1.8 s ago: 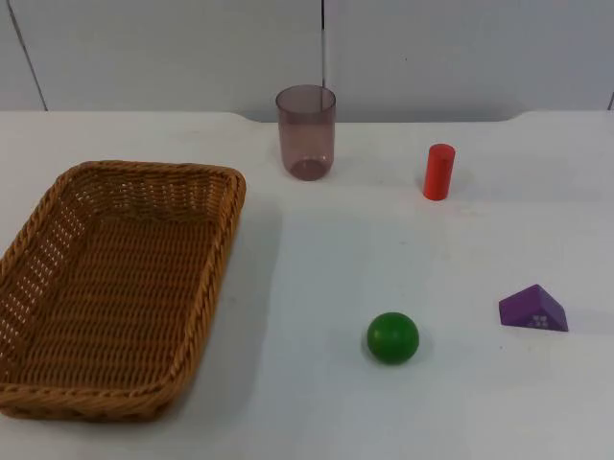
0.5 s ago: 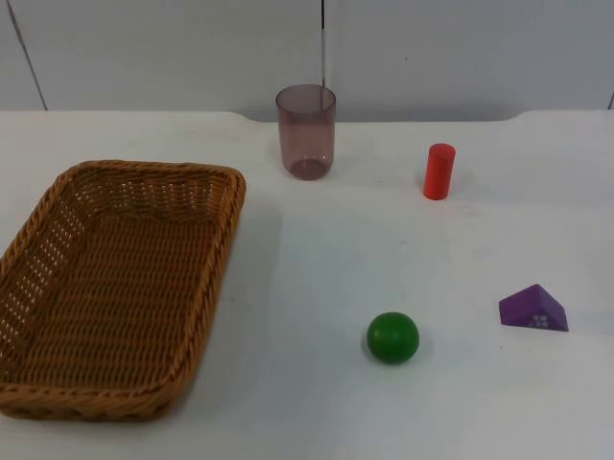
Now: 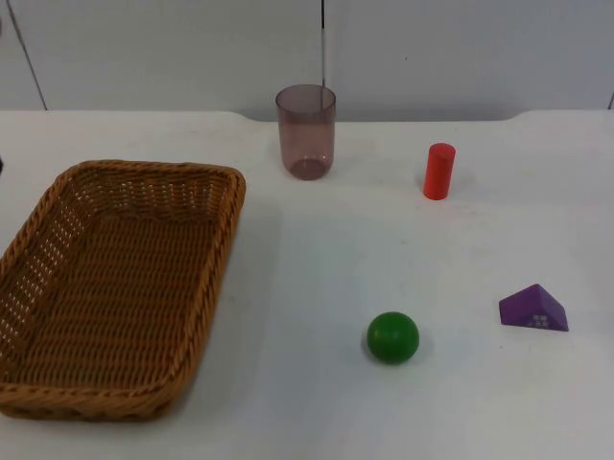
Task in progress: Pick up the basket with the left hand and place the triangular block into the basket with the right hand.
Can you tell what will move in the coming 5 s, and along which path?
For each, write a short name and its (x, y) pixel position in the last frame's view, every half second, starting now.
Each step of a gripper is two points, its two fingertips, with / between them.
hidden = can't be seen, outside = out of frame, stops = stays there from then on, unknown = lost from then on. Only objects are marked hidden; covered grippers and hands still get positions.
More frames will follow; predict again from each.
brown wicker basket: (115, 287) (115, 287) (115, 287) (120, 289) (104, 290) (100, 316) (99, 320) (98, 316) (96, 313) (95, 308) (94, 303)
purple triangular block: (533, 310) (533, 310) (533, 310) (533, 310) (533, 310) (533, 310) (533, 310) (533, 310) (533, 310) (544, 290) (565, 238)
robot's left gripper: outside outside/(13, 213) (1, 287)/(67, 287) (41, 288)/(51, 286) (1, 279)/(12, 274) outside/(4, 327) outside/(5, 326) outside/(4, 325) outside/(4, 320) outside/(2, 317) outside/(3, 314)
robot's right gripper: outside outside outside outside outside outside outside (580, 201)/outside (520, 291)/(529, 233) (537, 331)/(538, 293) (578, 234)/(583, 214)

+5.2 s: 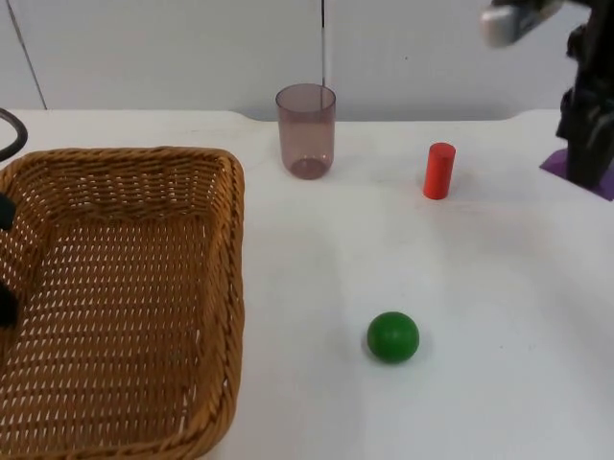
brown wicker basket: (94, 303) (95, 303) (97, 301) (102, 299) (107, 297) (118, 295) (170, 271) stops
purple triangular block: (583, 172) (439, 181) (170, 172) (174, 212) (178, 252) (185, 251) (231, 238) stops
robot's left gripper: outside/(3, 314) outside/(4, 314) outside/(6, 312) outside/(8, 316) (5, 314)/(17, 308) (18, 318)/(29, 312) (99, 275)/(109, 271) (82, 287)/(136, 266) outside/(55, 92) outside outside
robot's right gripper: (588, 179)/(604, 161) (442, 187)/(460, 166) (159, 171)/(185, 150) (145, 167)/(204, 120) outside outside stops

